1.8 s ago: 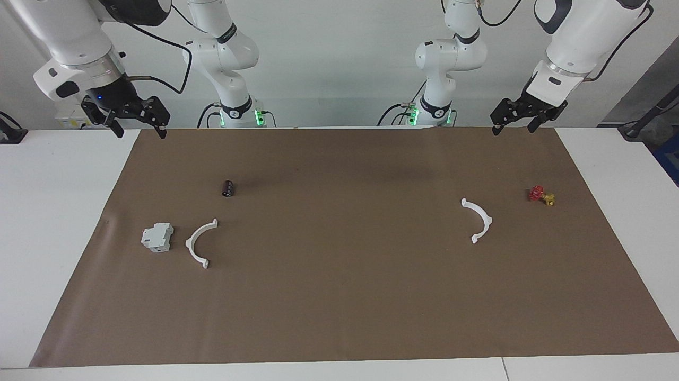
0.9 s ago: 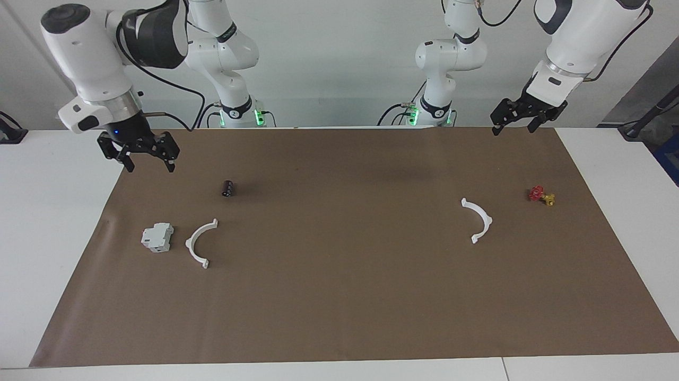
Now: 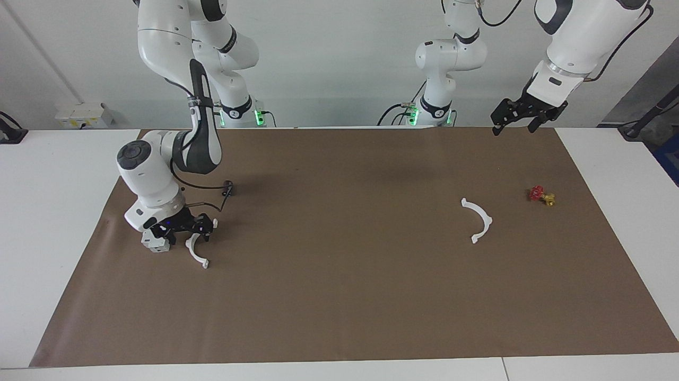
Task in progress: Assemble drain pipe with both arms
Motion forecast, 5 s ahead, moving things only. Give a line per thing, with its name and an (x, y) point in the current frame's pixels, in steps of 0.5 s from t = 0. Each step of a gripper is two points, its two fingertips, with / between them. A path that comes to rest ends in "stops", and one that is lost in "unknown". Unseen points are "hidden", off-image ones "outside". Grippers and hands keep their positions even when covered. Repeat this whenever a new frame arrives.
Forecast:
white half-ring pipe clamp: (199, 242) (199, 242) (203, 242) (223, 241) (266, 234) (325, 228) (340, 225) stops
robot's left gripper: (498, 132)/(531, 129) (498, 132)/(531, 129) (498, 132)/(531, 129) (498, 133)/(531, 130) (498, 134)/(531, 131) (498, 135)/(531, 132) (498, 135)/(530, 132) (497, 136)/(530, 133) (498, 137)/(530, 134) (498, 149)/(530, 146) (501, 173)/(529, 167)
robot's right gripper: (174, 242)/(205, 239) (177, 243)/(206, 240) (188, 245)/(198, 244) (204, 244)/(211, 244) (288, 228)/(295, 228) (324, 229)/(331, 229) (328, 227)/(334, 227) (329, 226)/(336, 225) (316, 226)/(340, 224) (241, 213)/(274, 215) (173, 184)/(205, 191)

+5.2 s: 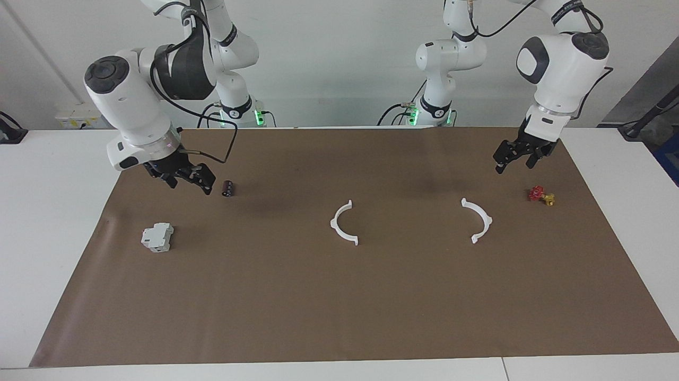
white half-ring pipe clamp: (478, 220) (478, 220) (478, 220) (478, 220) (478, 220) (478, 220) (478, 221) (474, 222) (452, 218) (411, 213) (379, 211)
robot's left gripper: (495, 186)/(522, 180) (485, 205)/(510, 200) (478, 216)/(502, 211) (477, 220)/(501, 214) (476, 220)/(500, 214) (476, 221)/(499, 215) (484, 221)/(490, 220) (484, 221)/(489, 219) (455, 217)/(461, 215) (404, 210)/(409, 207) (382, 208)/(387, 206)
robot's right gripper: (159, 181)/(192, 187) (123, 172)/(158, 176) (109, 139)/(149, 143) (115, 143)/(155, 144) (115, 142)/(154, 143) (122, 146)/(161, 148) (122, 146)/(161, 149) (125, 143)/(164, 145) (136, 134)/(174, 137) stops

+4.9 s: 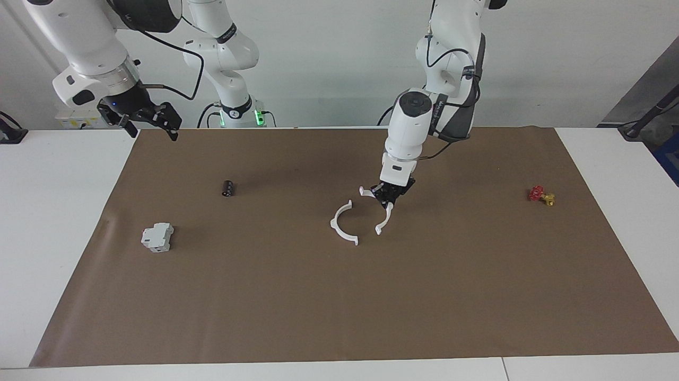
white half-ring pipe clamp: (379, 210) (378, 215) (373, 218) (370, 218) stops
robot's left gripper: (386, 207)/(391, 205) (382, 214)/(388, 212) (378, 216)/(384, 215) (374, 217)/(380, 216) (371, 217)/(377, 216) (371, 218)/(377, 217) (370, 219)/(376, 218) (370, 219)/(377, 218) (361, 218)/(386, 214) (361, 218)/(387, 214) (368, 216)/(395, 210)

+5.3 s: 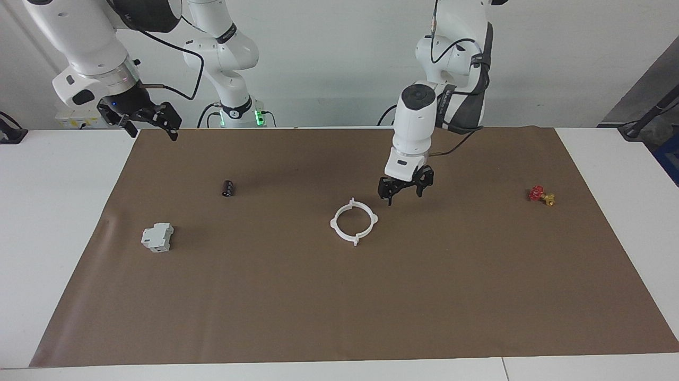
robot's left gripper: (391, 203)/(418, 195) (468, 175)/(500, 170) (515, 164)/(548, 160) (518, 163)/(551, 160) (507, 168)/(540, 167) (507, 165)/(542, 164) (509, 157)/(543, 154) (512, 150)/(548, 147) (509, 148)/(544, 145) (506, 147)/(540, 145) (503, 147)/(537, 146)

